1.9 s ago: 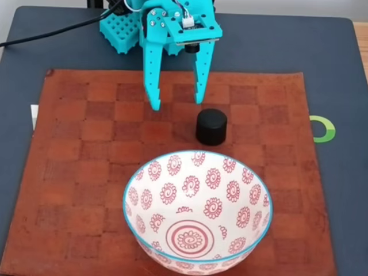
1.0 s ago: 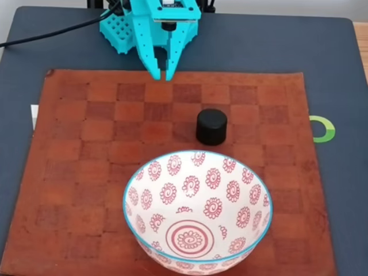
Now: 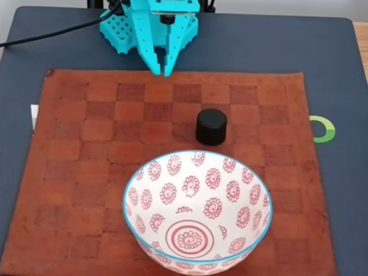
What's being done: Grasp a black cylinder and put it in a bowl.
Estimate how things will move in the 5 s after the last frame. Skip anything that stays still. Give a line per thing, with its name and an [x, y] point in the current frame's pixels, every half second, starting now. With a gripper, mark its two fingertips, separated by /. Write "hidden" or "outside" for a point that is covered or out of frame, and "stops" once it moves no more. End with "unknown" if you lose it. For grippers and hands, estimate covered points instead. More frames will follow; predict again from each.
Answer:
black cylinder: [211, 126] [211, 126] [211, 126] [211, 126] [211, 126] [211, 126] [211, 126] [211, 126] [211, 127] [210, 125] [202, 115]
turquoise gripper: [158, 75]/[167, 76] [167, 71]/[176, 72] [170, 89]/[206, 81] [187, 108]/[226, 97] [188, 120]/[235, 106] [186, 127]/[235, 113] [187, 131]/[232, 117] [190, 134]/[230, 121] [193, 136]/[228, 124] [197, 136]/[227, 125] [189, 125]/[220, 115]

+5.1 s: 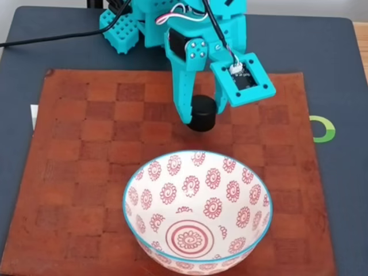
black cylinder: [201, 113] [201, 106] [183, 116] [189, 148] [198, 213] [201, 245] stops
turquoise gripper: [187, 123]/[219, 113] [188, 117]/[219, 106] [170, 128]/[202, 117] [176, 161]/[208, 147] [169, 180]/[213, 163] [162, 174]/[205, 156] [148, 128]/[193, 116] [145, 101]/[192, 93] [139, 103]/[185, 98] [149, 107]/[181, 105] [167, 109]/[177, 109]

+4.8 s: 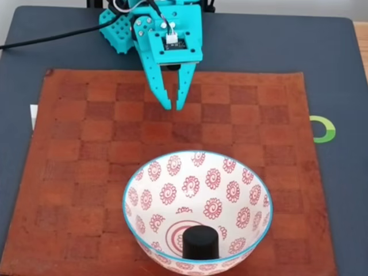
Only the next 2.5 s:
turquoise gripper: [168, 109]/[179, 110] [164, 107]/[173, 108] [160, 106]/[170, 108] stops

